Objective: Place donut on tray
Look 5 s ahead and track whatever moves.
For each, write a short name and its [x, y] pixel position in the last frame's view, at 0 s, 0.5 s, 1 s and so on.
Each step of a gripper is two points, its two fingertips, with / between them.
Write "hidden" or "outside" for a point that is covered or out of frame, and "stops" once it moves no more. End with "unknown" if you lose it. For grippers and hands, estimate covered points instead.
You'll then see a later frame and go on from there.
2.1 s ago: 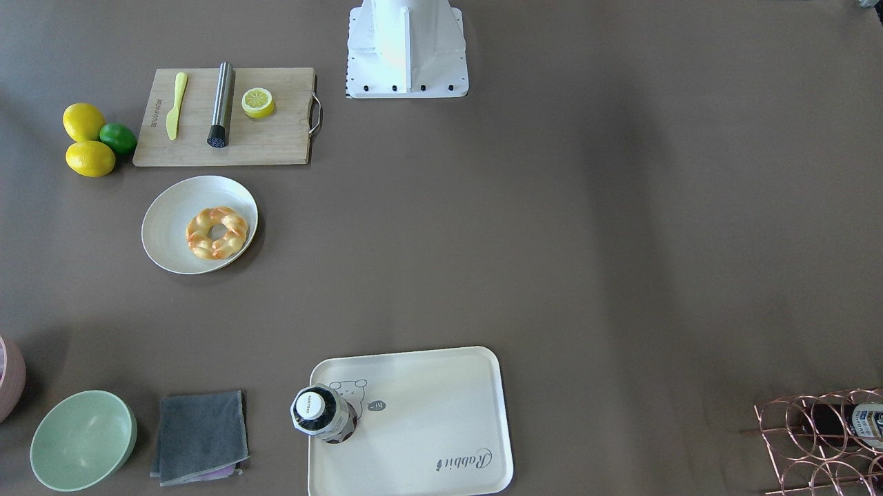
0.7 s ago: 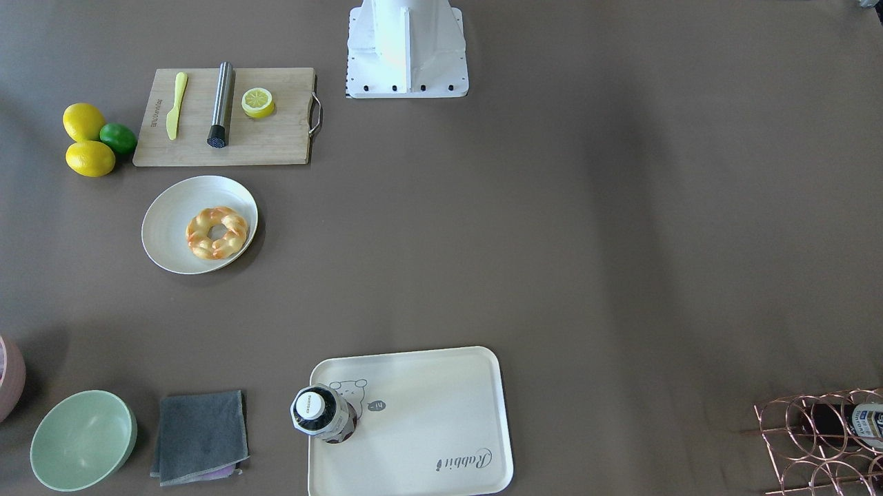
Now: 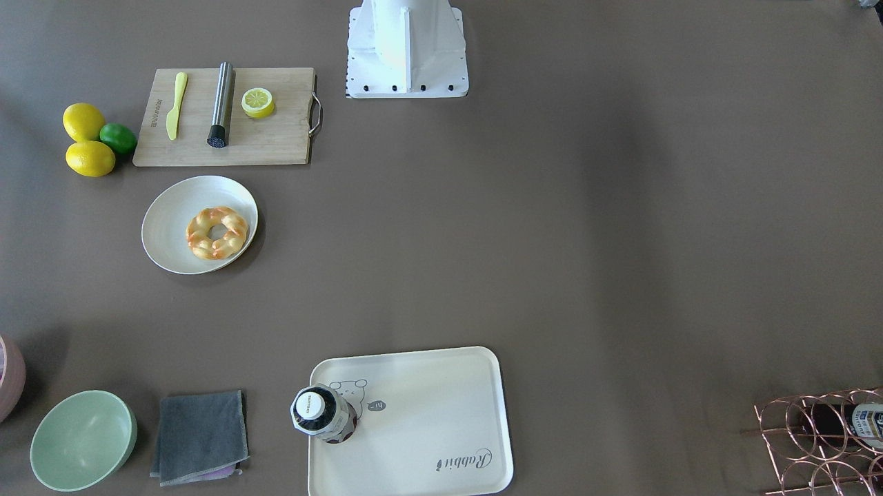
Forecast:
white plate: [200, 225] [200, 225] [200, 225] [200, 225] [200, 225] [200, 225] [200, 225] [200, 225] [203, 226] [237, 237] [287, 246]
golden donut: [217, 233] [217, 233] [217, 233] [217, 233] [217, 233] [217, 233] [217, 233] [217, 233] [220, 233] [254, 248] [303, 261]
robot's left gripper: outside outside outside outside/[839, 188] [824, 213]/[775, 205] [772, 222]/[725, 215] [764, 225]/[718, 218] [759, 226]/[714, 220] [759, 225]/[713, 219] [749, 222]/[704, 214] [679, 224]/[636, 215]
robot's right gripper: outside outside outside outside [50, 215]/outside [135, 238]/[85, 252] [160, 240]/[114, 254] [170, 238]/[133, 250] [159, 243]/[157, 244] [170, 249]/[168, 249] [222, 252]/[220, 252]

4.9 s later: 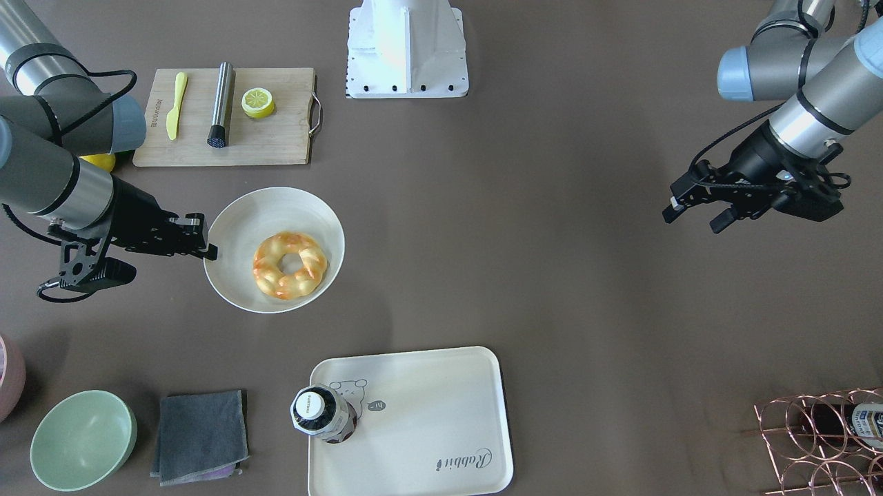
white plate: [273, 249] [355, 228] [403, 217] [422, 213] [433, 210] [444, 206] [448, 204] [450, 203] [500, 205] [561, 208] [570, 225]
golden donut: [290, 265] [370, 245] [417, 234] [435, 229] [446, 226] [456, 223] [458, 220] [457, 218] [507, 220] [567, 223] [576, 240]
robot's left gripper: [700, 225]/[657, 215] [590, 214]/[548, 207] [551, 209]/[509, 200] [532, 201]/[490, 192] [516, 197]/[488, 191] [502, 197]/[498, 196] [502, 196]/[499, 196] [505, 198]/[503, 198] [528, 204]/[526, 204] [619, 198]/[617, 198] [645, 204]/[643, 204]
robot's right gripper: [210, 254]/[208, 254] [292, 232]/[290, 232] [352, 216]/[350, 216] [382, 208]/[380, 208] [386, 206]/[384, 206] [387, 203]/[385, 203] [388, 204]/[384, 205] [409, 198]/[369, 203] [379, 208]/[327, 212] [266, 233]/[217, 233] [116, 251]/[61, 255]

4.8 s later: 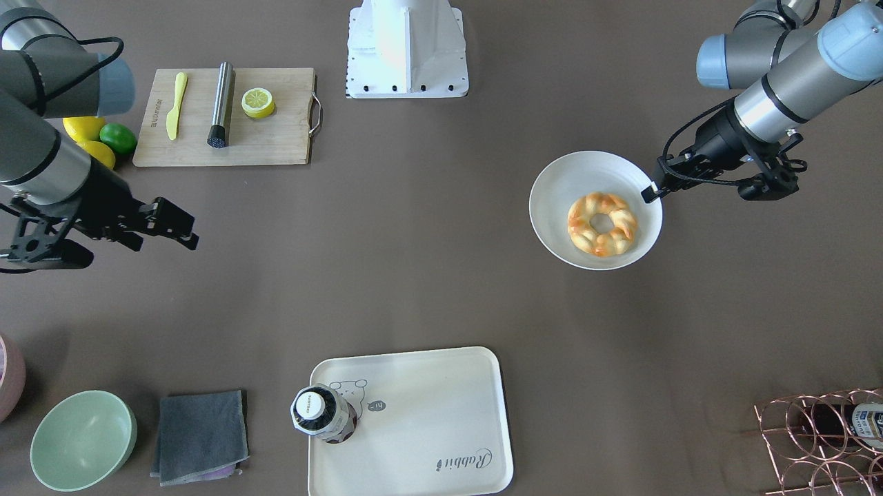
white plate: [596, 209] [536, 246] [475, 282] [455, 340] [440, 402] [433, 419] stops
golden donut: [602, 225] [543, 260] [485, 296] [467, 351] [455, 408] [450, 424] stops
robot's left gripper: [645, 197]/[643, 197] [610, 218]/[608, 218] [520, 255]/[518, 256] [504, 315]/[502, 316] [473, 352]/[471, 353] [468, 367]/[467, 368] [468, 364]/[464, 369] [480, 349]/[453, 374] [566, 336]/[532, 355] [717, 313]/[674, 322] [878, 274]/[823, 268]
robot's right gripper: [188, 244]/[137, 246] [24, 255]/outside outside outside outside outside outside outside outside outside outside

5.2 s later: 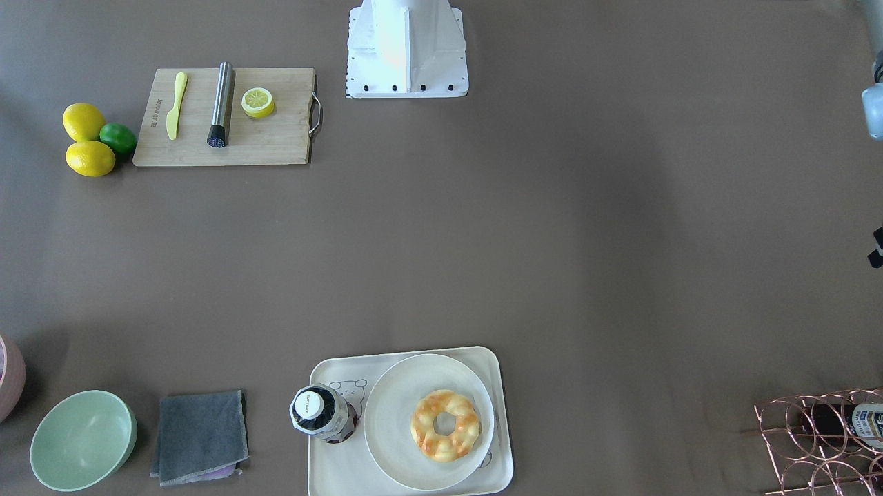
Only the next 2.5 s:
robot's left gripper: outside/[869, 255] outside outside outside outside outside

